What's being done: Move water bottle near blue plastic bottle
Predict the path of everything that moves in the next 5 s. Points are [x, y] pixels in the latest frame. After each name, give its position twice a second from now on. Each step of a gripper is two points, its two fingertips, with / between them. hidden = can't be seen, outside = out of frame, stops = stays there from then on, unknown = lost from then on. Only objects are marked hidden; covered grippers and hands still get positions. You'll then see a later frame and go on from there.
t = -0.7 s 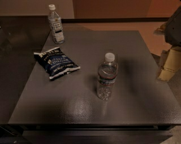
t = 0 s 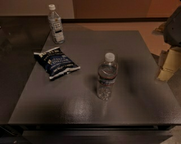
clear water bottle with red-edged label: [107, 78] [107, 78] [107, 78] [107, 78] [107, 78] [106, 78] [106, 76] [101, 58] [95, 40] [90, 29] [86, 28]
robot gripper: [152, 33]/[159, 82] [142, 37]/[149, 85] [128, 42]/[137, 89] [114, 45]/[125, 92] [105, 54]/[113, 89] [100, 62]/[105, 84] [100, 60]/[102, 79] [97, 42]/[95, 59] [91, 25]/[88, 40] [86, 15]/[83, 28] [82, 15]/[79, 26]

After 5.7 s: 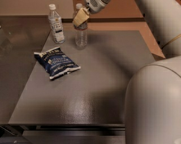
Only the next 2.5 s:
clear water bottle with red-edged label: [81, 27] [77, 28] [73, 29] [70, 30] stops
robot gripper: [76, 14]/[73, 24] [72, 16]/[70, 25] [68, 18]/[66, 26] [65, 19]/[63, 28] [63, 19]/[61, 29] [61, 18]/[60, 31]

